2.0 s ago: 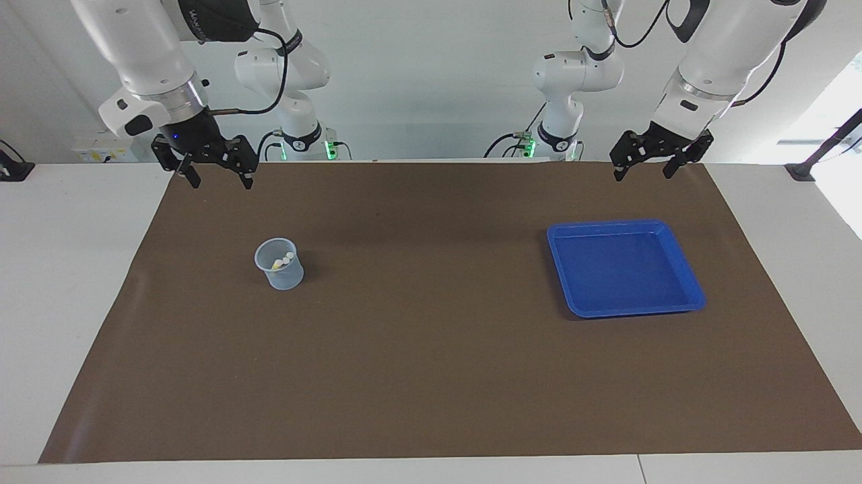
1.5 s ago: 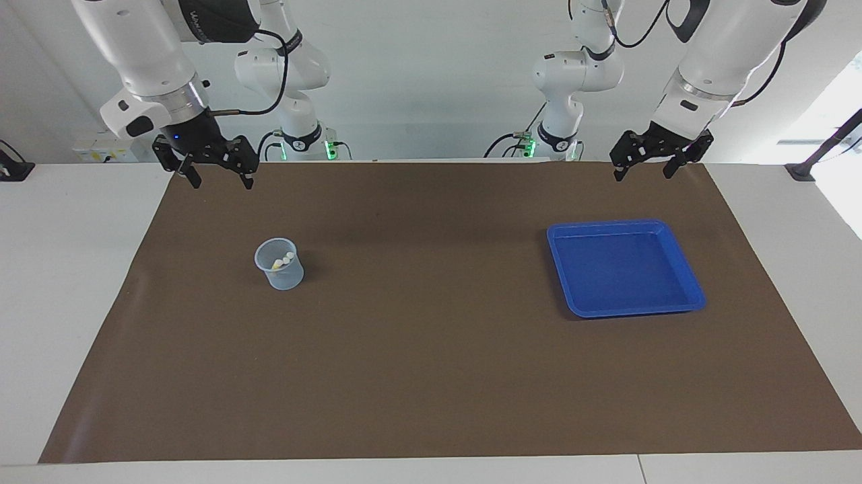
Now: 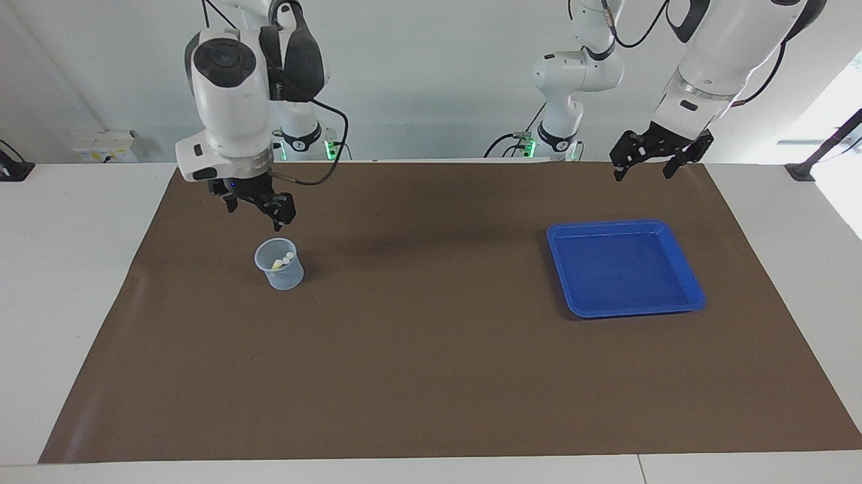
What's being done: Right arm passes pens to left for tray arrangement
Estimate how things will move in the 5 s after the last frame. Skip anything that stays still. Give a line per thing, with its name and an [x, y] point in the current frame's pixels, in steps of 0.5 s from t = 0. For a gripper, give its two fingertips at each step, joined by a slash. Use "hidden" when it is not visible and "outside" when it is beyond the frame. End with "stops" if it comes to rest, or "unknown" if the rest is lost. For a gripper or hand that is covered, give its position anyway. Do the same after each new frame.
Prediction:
green pen: [282, 269] [282, 269] [282, 269] [282, 269] [282, 269] [282, 269] [282, 269] [283, 260] [289, 233] [336, 219] [412, 214]
robot's left gripper: [621, 177]/[666, 174] [621, 177]/[666, 174] [621, 177]/[666, 174] [627, 177]/[672, 174] [632, 178]/[676, 173] [631, 178]/[676, 174] [629, 179]/[674, 174] [628, 178]/[672, 173] [622, 176]/[665, 173] [615, 176]/[656, 172] [589, 177]/[613, 164]
robot's right gripper: [235, 210]/[277, 228] [257, 230]/[290, 254] [279, 236]/[307, 258] [278, 239]/[301, 257] [284, 245]/[296, 254] [285, 248]/[297, 258] [287, 252]/[293, 256] [281, 244]/[287, 249] [285, 212]/[291, 217] [328, 202]/[332, 206] [396, 195]/[397, 200]

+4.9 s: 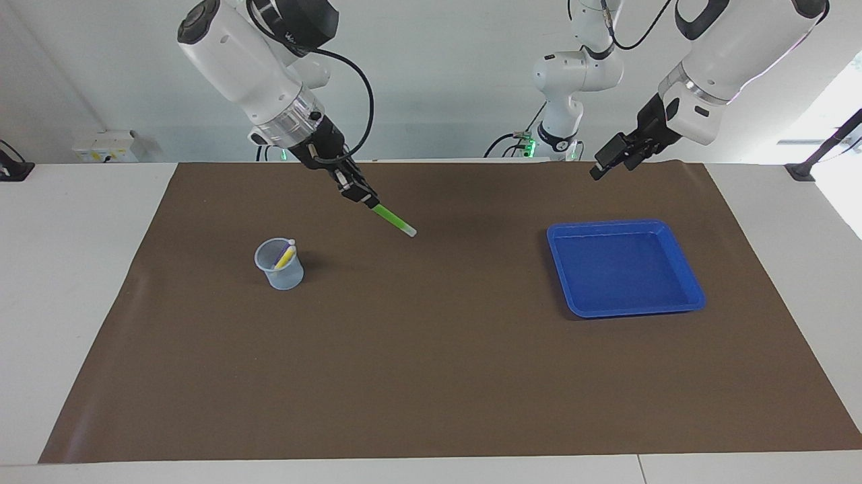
green pen: [392, 218] [459, 206] [493, 195] [501, 189] [504, 188] [504, 188] [504, 188] [504, 189] [505, 191] [513, 194] [540, 203]
robot's left gripper: [596, 176]/[626, 166] [575, 189]/[577, 164] [543, 198]/[530, 165] [529, 208]/[510, 176] [527, 211]/[509, 181] [520, 211]/[504, 184] [514, 207]/[505, 191] [509, 200]/[505, 194] [510, 201]/[507, 194] [516, 203]/[512, 197] [546, 214]/[543, 208]
robot's right gripper: [375, 199]/[377, 204] [445, 186]/[446, 191] [473, 177]/[473, 183] [481, 171]/[481, 177] [481, 170]/[481, 176] [481, 170]/[482, 176] [481, 171]/[482, 177] [481, 173]/[482, 179] [478, 170]/[480, 184] [436, 164]/[449, 191] [350, 175]/[381, 192]

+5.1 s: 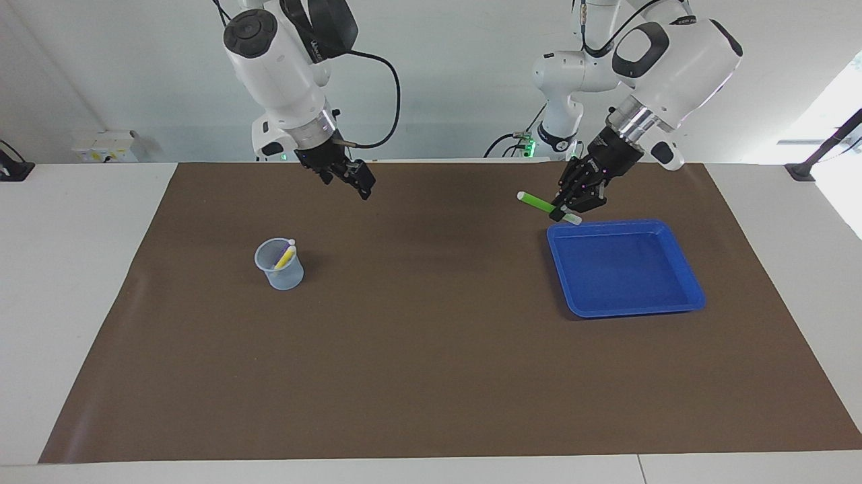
green pen: [550, 207] [582, 233] [604, 262] [609, 289] [607, 286] [607, 279] [601, 271] [596, 268] [604, 270] [616, 269] [621, 269]
purple pen: [280, 259] [280, 259] [280, 259] [280, 259] [280, 259] [280, 259] [280, 259] [278, 256] [269, 237] [306, 223] [382, 210]
robot's left gripper: [555, 218]/[553, 213] [586, 241]/[589, 237] [604, 270]/[610, 268] [609, 297]/[615, 296] [604, 299]/[611, 298] [608, 287]/[615, 286] [600, 278]/[607, 277] [596, 276]/[602, 275] [586, 275]/[614, 272] [586, 275]/[620, 270] [593, 252]/[626, 244]
robot's right gripper: [331, 181]/[366, 195] [264, 205]/[306, 210] [257, 228]/[298, 229] [267, 236]/[298, 235] [273, 240]/[297, 239] [277, 244]/[297, 243] [282, 244]/[290, 244] [281, 243]/[289, 243] [266, 222]/[275, 222] [293, 202]/[302, 202] [363, 192]/[368, 193]

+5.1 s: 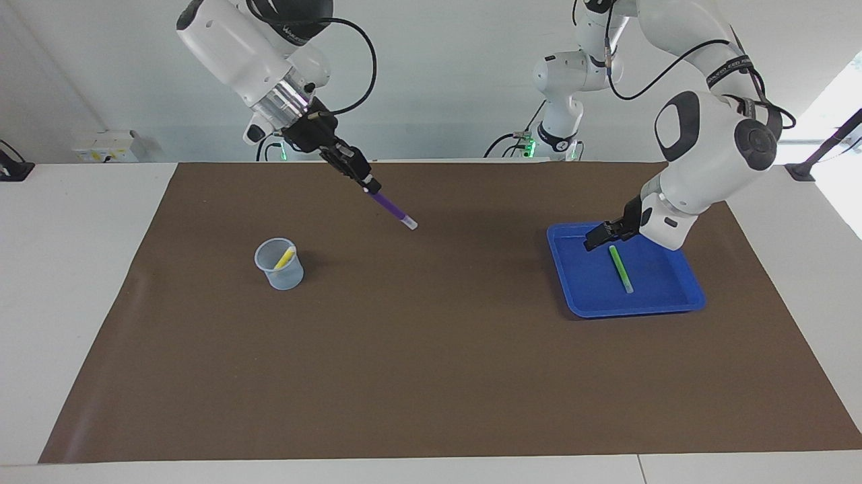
purple pen: [392, 208] [449, 191] [491, 181] [505, 177] [508, 176] [509, 176] [509, 176] [511, 177] [515, 179] [550, 197] [604, 222]
robot's left gripper: [591, 248]/[623, 239] [569, 216]/[581, 193] [544, 190]/[537, 157] [505, 191]/[495, 157] [508, 191]/[497, 161] [506, 189]/[500, 173] [507, 188]/[502, 174] [508, 184]/[506, 178] [513, 187]/[511, 181] [554, 207]/[551, 201] [605, 229]/[606, 225]
robot's right gripper: [371, 189]/[375, 191] [436, 166]/[439, 169] [471, 166]/[474, 170] [483, 163]/[485, 168] [485, 161]/[488, 166] [485, 161]/[488, 166] [486, 161]/[489, 166] [487, 162]/[490, 167] [473, 167]/[483, 179] [405, 185]/[431, 202] [321, 209]/[357, 217]

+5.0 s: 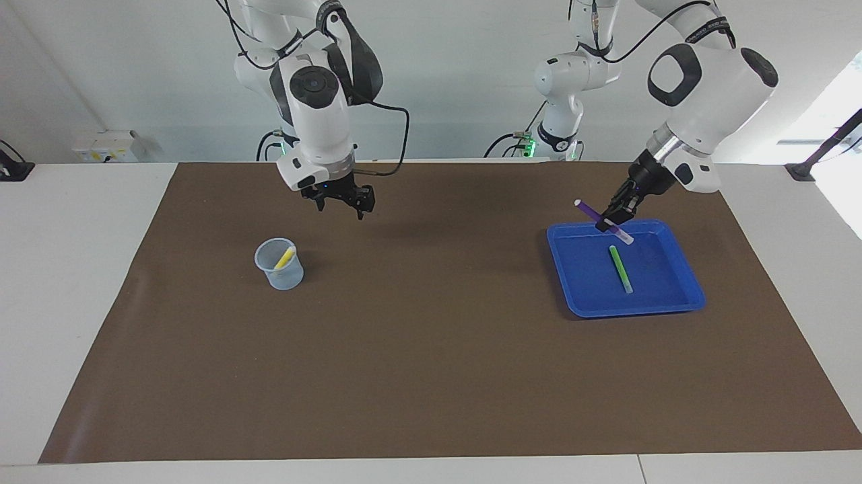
purple pen: [603, 222] [639, 246] [655, 269] stops
yellow pen: [282, 263] [282, 263] [282, 263] [282, 263] [282, 263] [276, 253] [291, 225] [356, 196] [430, 171] [468, 151] [500, 166]
robot's left gripper: [604, 229]/[605, 225] [636, 251]/[641, 249] [653, 274]/[659, 273] [657, 278]/[663, 277] [651, 274]/[657, 273] [646, 273]/[658, 271] [638, 273]/[670, 267] [647, 266]/[681, 260] [646, 244]/[677, 234] [614, 218]/[627, 194] [586, 196]/[578, 161]
robot's right gripper: [322, 209]/[358, 217] [286, 230]/[323, 233] [270, 242]/[306, 243] [279, 247]/[301, 248] [283, 250]/[295, 250] [278, 245]/[286, 246] [272, 203]/[281, 204] [349, 181]/[357, 180] [408, 155]/[413, 153] [445, 134]/[448, 133] [471, 156]/[475, 157]

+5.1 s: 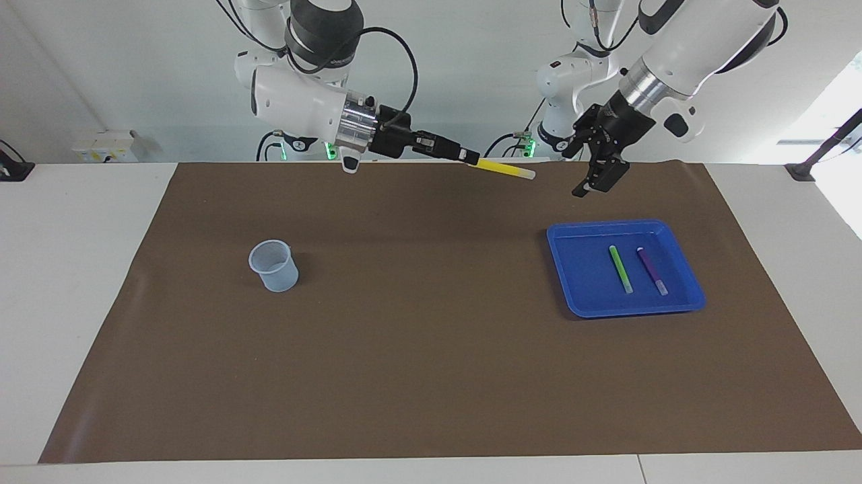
yellow pen: [504, 168] [513, 168] [518, 168] [520, 168] [523, 169] [523, 169] [524, 168] [525, 169] [546, 177] [595, 200] [612, 212]
robot's left gripper: [579, 194]/[569, 159] [531, 171]/[511, 138] [524, 190]/[502, 158] [527, 188]/[504, 157] [516, 182]/[508, 171] [518, 179]/[513, 172] [518, 178]/[514, 171] [522, 179]/[518, 173] [545, 187]/[542, 180] [586, 209]/[587, 203] [612, 225]/[616, 223]
robot's right gripper: [474, 158]/[477, 159] [484, 160]/[487, 161] [491, 158]/[494, 159] [493, 157]/[497, 158] [496, 157]/[499, 158] [495, 159]/[499, 159] [495, 159]/[499, 159] [480, 167]/[494, 166] [429, 196]/[459, 196] [333, 231]/[370, 237] [226, 252]/[268, 255]

